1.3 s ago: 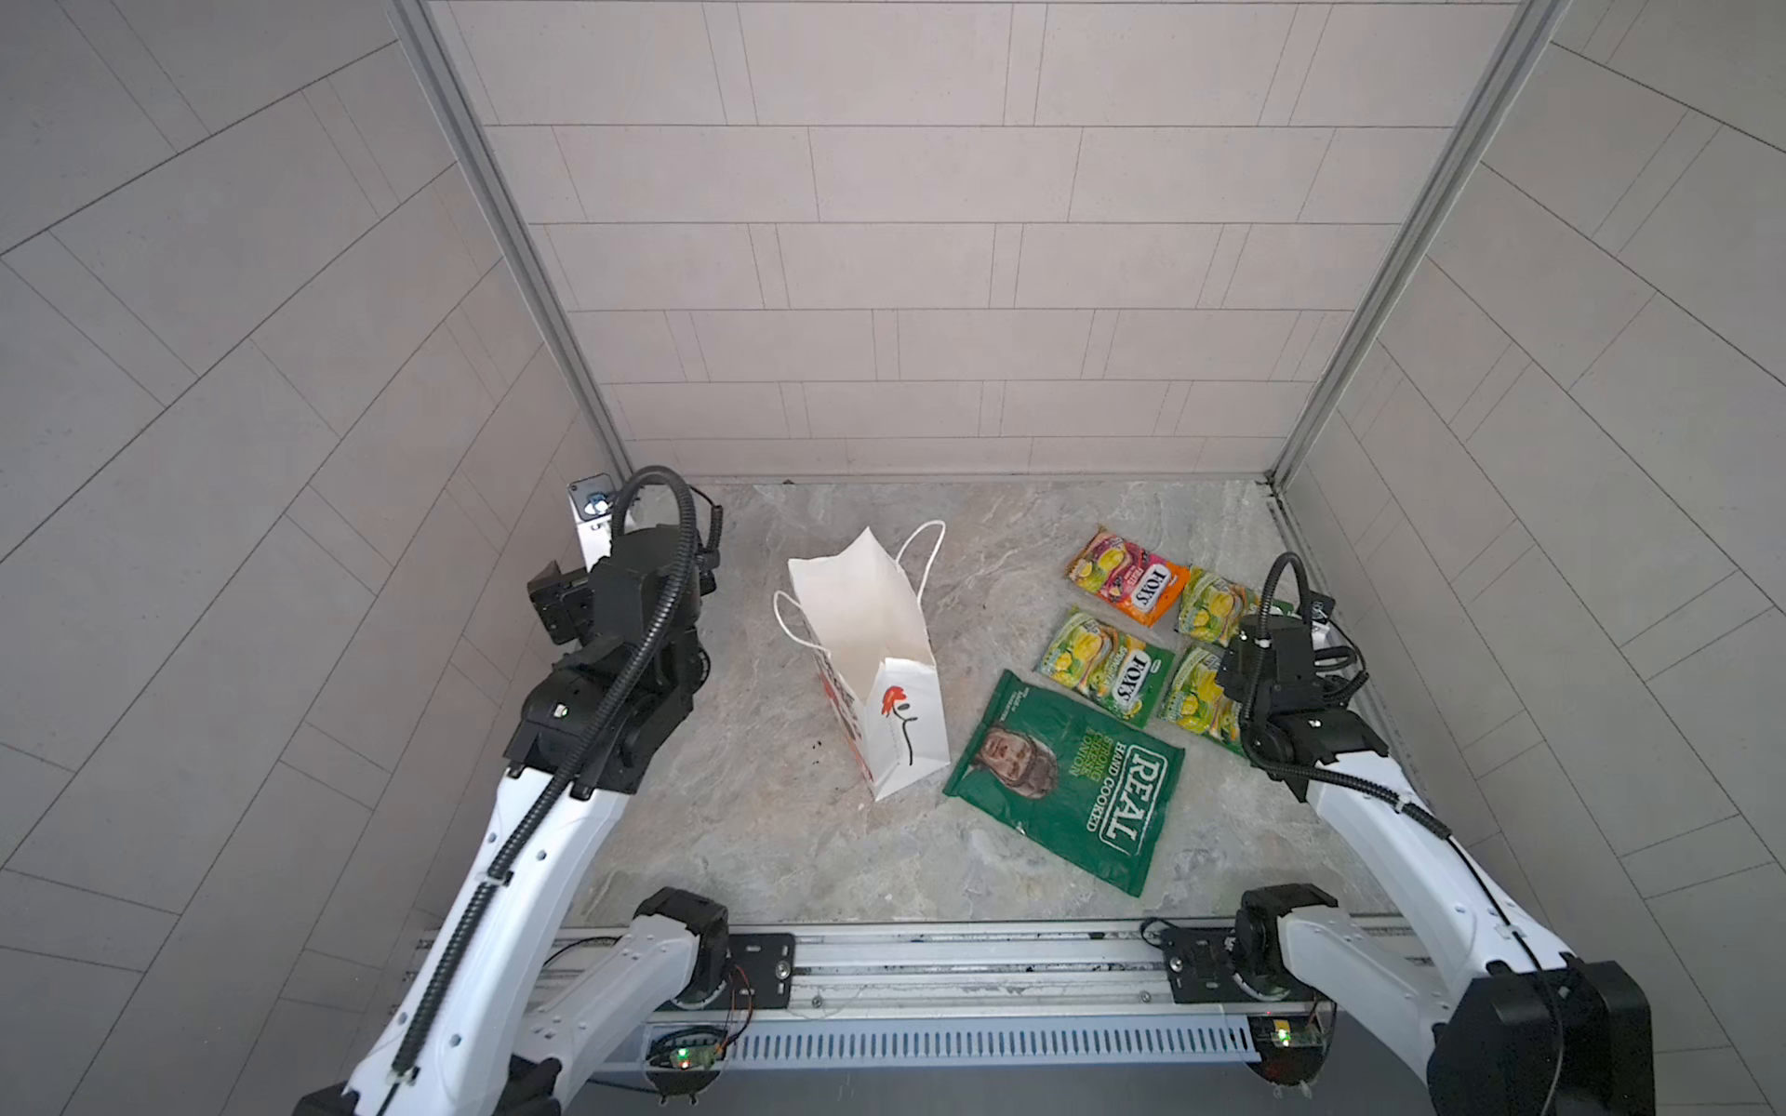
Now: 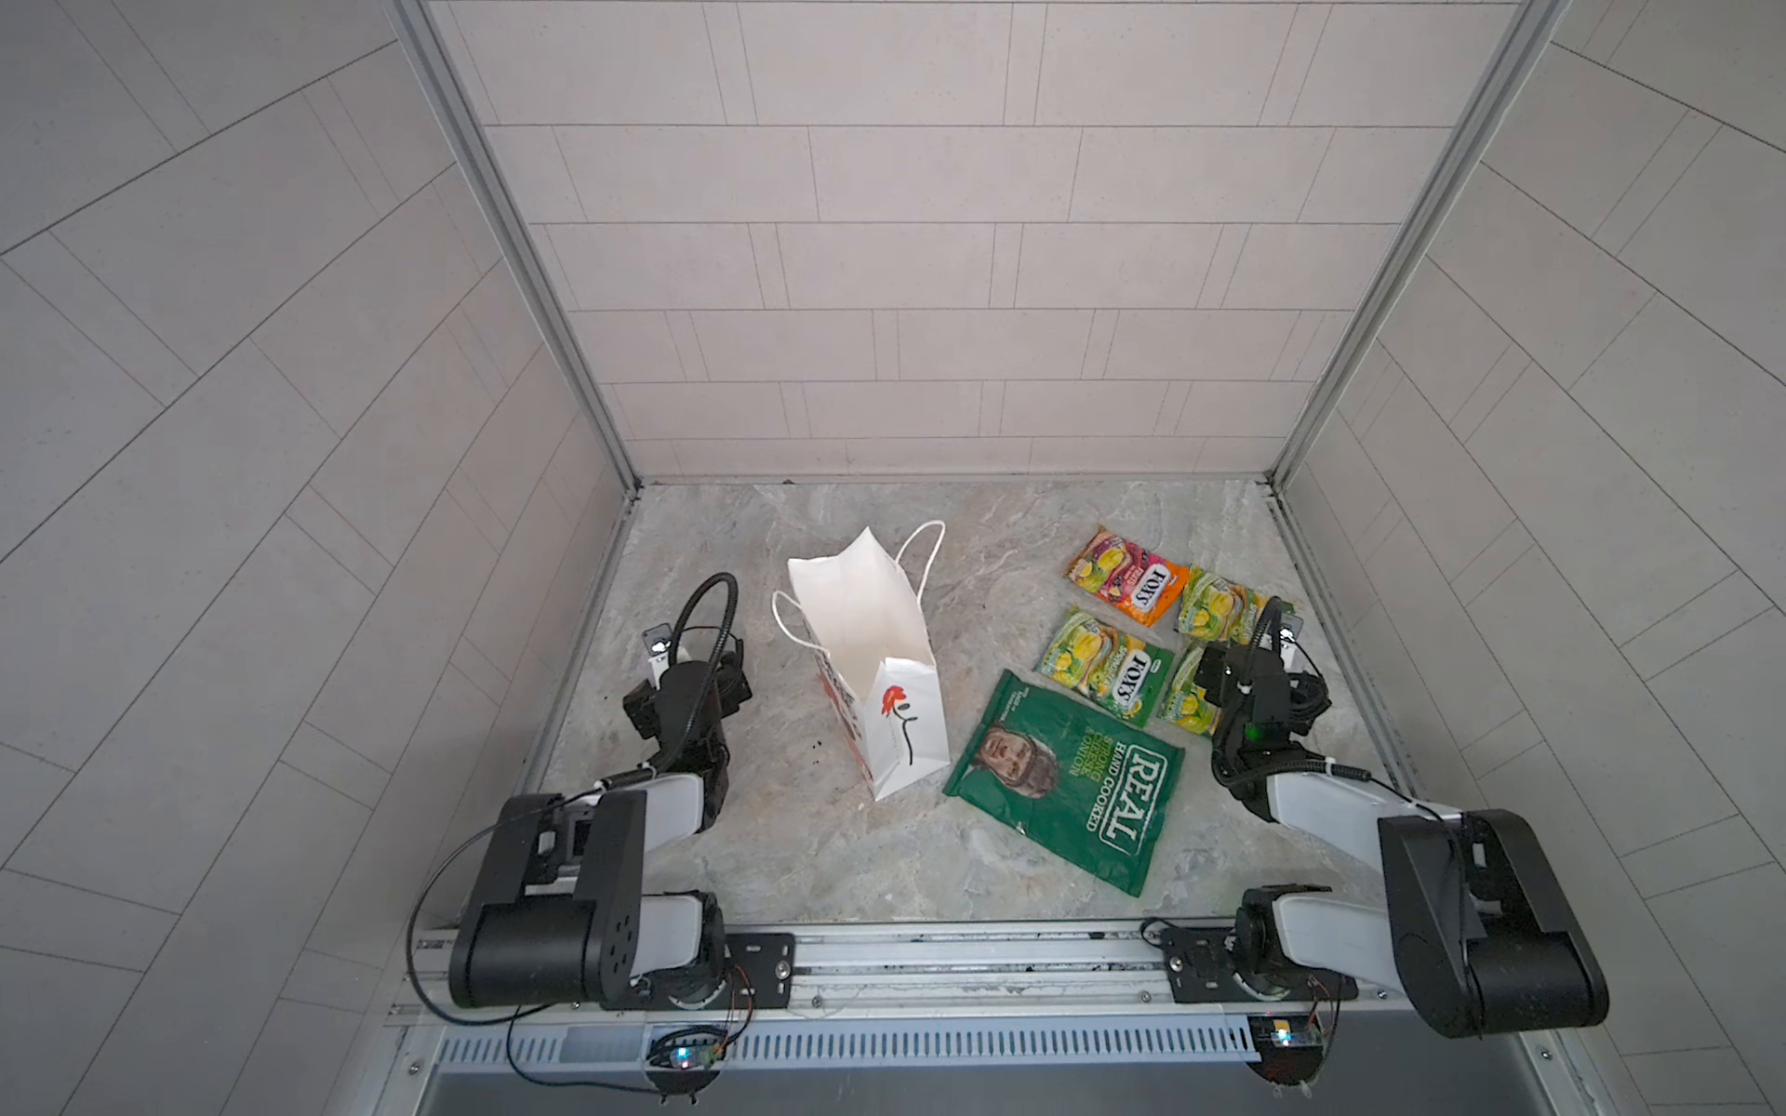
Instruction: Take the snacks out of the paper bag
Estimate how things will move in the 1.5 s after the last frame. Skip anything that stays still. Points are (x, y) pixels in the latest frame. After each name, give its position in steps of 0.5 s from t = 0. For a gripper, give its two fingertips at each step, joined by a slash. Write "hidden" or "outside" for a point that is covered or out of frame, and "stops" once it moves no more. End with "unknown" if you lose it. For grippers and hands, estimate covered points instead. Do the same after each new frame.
right gripper: (1236, 667)/(1270, 678) (1208, 667)/(1242, 673) (1197, 661)/(1231, 664) (1193, 654)/(1226, 657)

